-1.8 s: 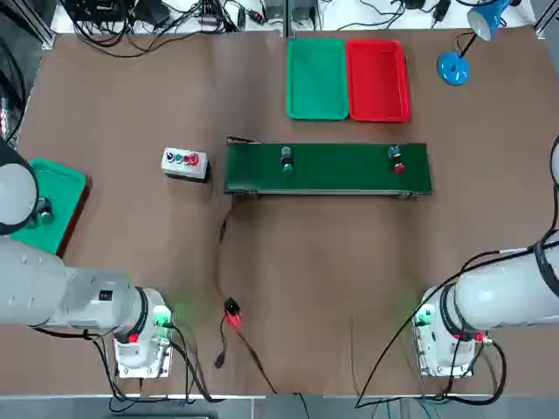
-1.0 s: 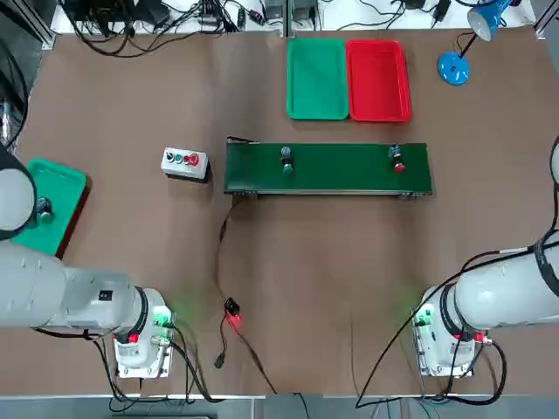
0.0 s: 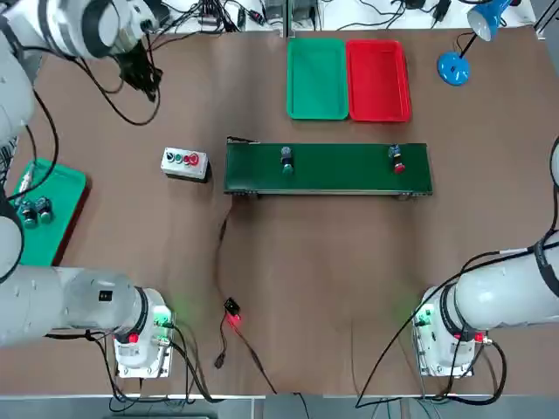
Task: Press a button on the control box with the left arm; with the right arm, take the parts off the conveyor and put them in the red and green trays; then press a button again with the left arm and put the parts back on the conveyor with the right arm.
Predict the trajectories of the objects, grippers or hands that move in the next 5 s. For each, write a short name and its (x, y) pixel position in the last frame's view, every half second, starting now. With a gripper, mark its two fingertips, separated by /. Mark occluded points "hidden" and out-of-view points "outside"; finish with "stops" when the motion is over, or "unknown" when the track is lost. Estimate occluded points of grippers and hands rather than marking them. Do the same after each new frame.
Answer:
left gripper: (151, 101)/(155, 100) (164, 128)/(167, 127) (175, 146)/(178, 145) (181, 154)/(184, 153) (183, 158)/(186, 157) (183, 160)/(187, 159) (178, 148)/(182, 147) (143, 55)/(147, 54) outside outside outside
right gripper: outside outside outside outside outside outside outside outside outside (393, 91)/(419, 89) (390, 134)/(414, 127)

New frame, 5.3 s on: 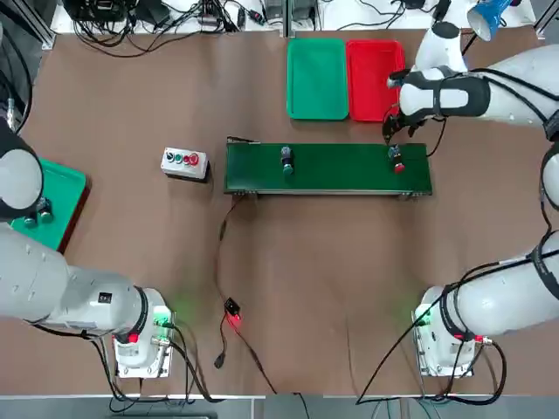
red push-button part: (397, 159) (397, 159) (397, 159) (397, 152) (397, 134) (396, 88) (389, 89) (388, 90) stops
right gripper: (387, 144)/(411, 136) (387, 158)/(405, 152) (390, 157)/(400, 155) (391, 150)/(401, 147) (391, 132)/(401, 130) (391, 86)/(400, 84) (385, 86)/(394, 85) (384, 88)/(393, 87) (378, 88)/(388, 87) (359, 83)/(374, 82) (339, 78)/(359, 77)

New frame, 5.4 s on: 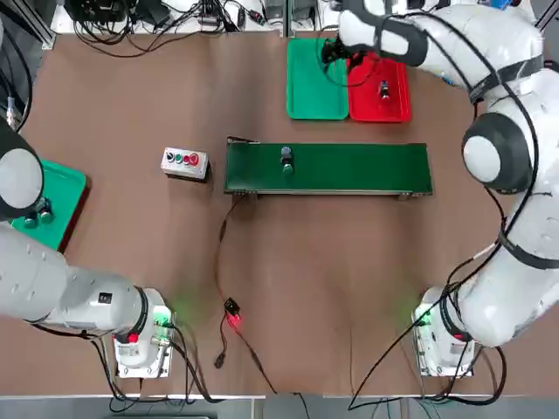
green push-button part: (286, 160) (286, 160) (286, 160) (286, 160) (286, 160) (287, 158) (303, 117) (321, 86) (327, 89) (329, 91) (330, 93)
right gripper: (324, 73)/(348, 73) (302, 109)/(322, 108) (280, 144)/(297, 142) (280, 156)/(294, 155) (282, 158)/(292, 156) (282, 156)/(292, 155) (298, 114)/(307, 113) (316, 84)/(326, 83) (322, 86)/(332, 86) (325, 89)/(335, 88) (326, 90)/(336, 89)

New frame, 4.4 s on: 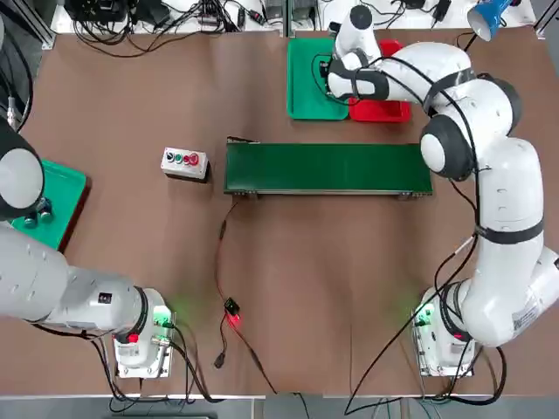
left gripper: outside outside outside outside outside outside outside outside (147, 83)/(150, 82) (163, 128)/(166, 127) (171, 150)/(175, 149)
right gripper: (325, 88)/(335, 87) (326, 90)/(335, 89) (325, 90)/(337, 89) (323, 76)/(345, 76) (343, 42)/(366, 43) outside outside outside outside outside outside

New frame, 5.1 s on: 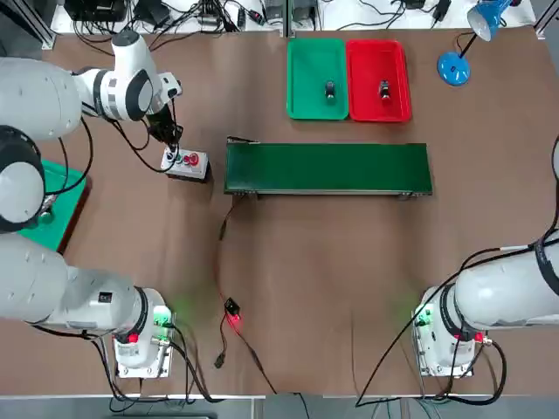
left gripper: (172, 153)/(176, 152) (174, 156)/(178, 155) (176, 159)/(179, 158) (176, 159)/(179, 158) (170, 132)/(174, 131) (151, 74)/(155, 73) outside outside outside outside outside
right gripper: outside outside outside outside outside outside (414, 33)/(439, 35) (390, 53)/(414, 53) (385, 66)/(407, 65) (380, 78)/(400, 76) (376, 89)/(394, 86)

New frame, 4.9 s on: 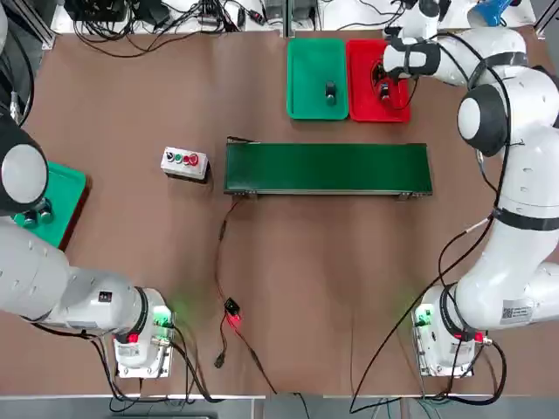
red push-button part: (384, 92) (384, 92) (387, 93) (395, 85) (409, 89) (412, 124) (408, 144) (406, 147) (403, 153) stops
right gripper: (376, 88)/(395, 86) (379, 92)/(390, 90) (382, 91)/(392, 89) (390, 83)/(400, 81) (403, 89)/(413, 86) (406, 123)/(416, 120) (401, 143)/(412, 140) (400, 146)/(410, 143) (397, 152)/(407, 149) (392, 148)/(411, 144) (375, 86)/(399, 83)

